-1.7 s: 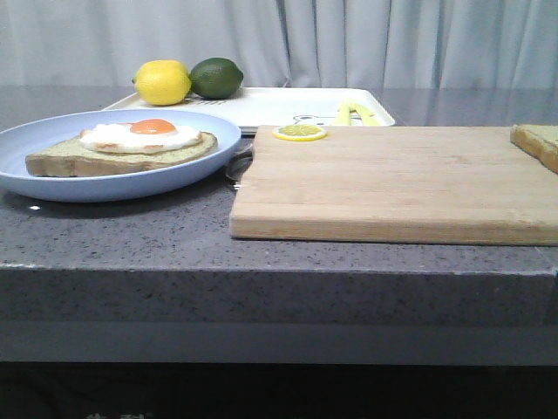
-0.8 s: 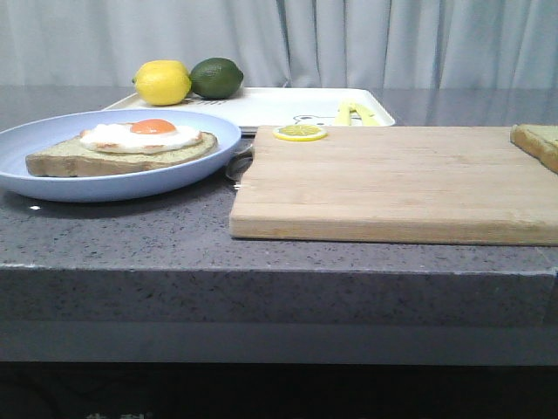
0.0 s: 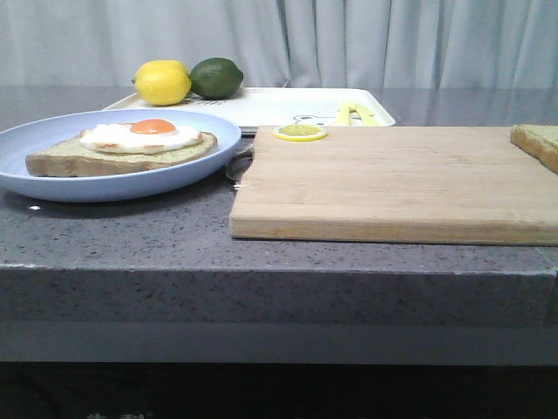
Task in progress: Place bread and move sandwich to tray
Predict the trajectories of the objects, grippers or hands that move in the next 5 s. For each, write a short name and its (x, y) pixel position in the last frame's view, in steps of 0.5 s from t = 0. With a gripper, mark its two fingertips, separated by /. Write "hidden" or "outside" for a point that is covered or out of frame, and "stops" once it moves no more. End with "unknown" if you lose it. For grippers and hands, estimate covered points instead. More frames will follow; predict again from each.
plain bread slice: (541, 145) (541, 145) (541, 145) (541, 145) (541, 145) (541, 145) (541, 145) (538, 146) (533, 133) (471, 48) (231, 20)

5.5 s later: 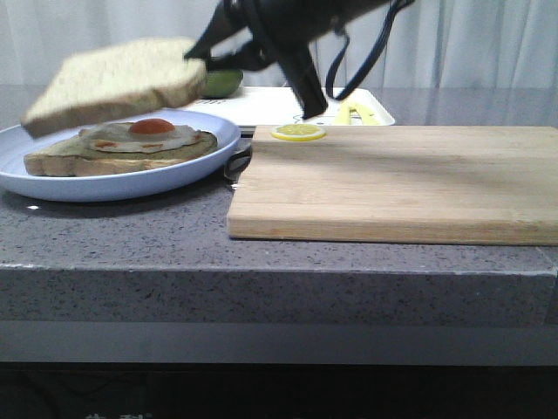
plain bread slice: (117, 86) (124, 111) (116, 118) (118, 120) (118, 120) (118, 120) (118, 120) (118, 120) (118, 120) (125, 96) (140, 49)
light blue plate: (113, 156) (113, 156) (113, 156) (113, 156) (113, 156) (113, 156) (113, 156) (113, 156) (113, 156) (120, 131) (134, 79)
bread slice with fried egg: (123, 151) (123, 151) (123, 151) (123, 151) (123, 151) (123, 151) (123, 151) (123, 151) (123, 151) (130, 125) (145, 74)
robot's left gripper: outside outside outside outside outside outside outside outside/(3, 50) outside/(38, 155) (11, 161)/(23, 162) (22, 122)/(25, 121)
robot's right gripper: (200, 48)/(205, 56) (205, 83)/(213, 96) (191, 76)/(211, 108) outside/(401, 17) outside outside outside stops

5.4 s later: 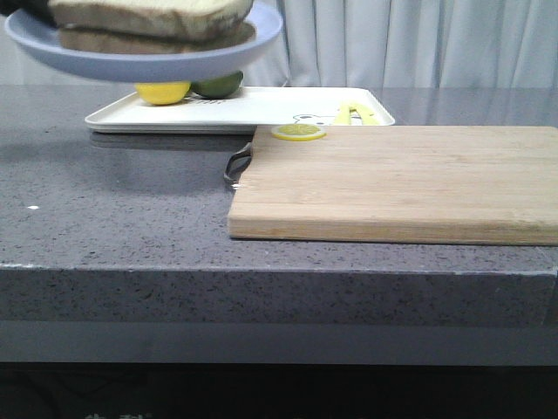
plain bread slice: (152, 12) (232, 11) (252, 46) (254, 66) (258, 78) stops
light blue plate: (144, 39) (227, 29) (246, 66) (248, 87) (252, 100) stops
bread slice with fried egg: (156, 34) (235, 33) (253, 71) (255, 89) (258, 96) stops
robot's left gripper: (48, 31)/(51, 29) (157, 12)/(159, 11) (188, 79)/(189, 78) (191, 87)/(193, 86) (190, 103)/(200, 97) (161, 30)/(171, 24) outside outside outside outside outside

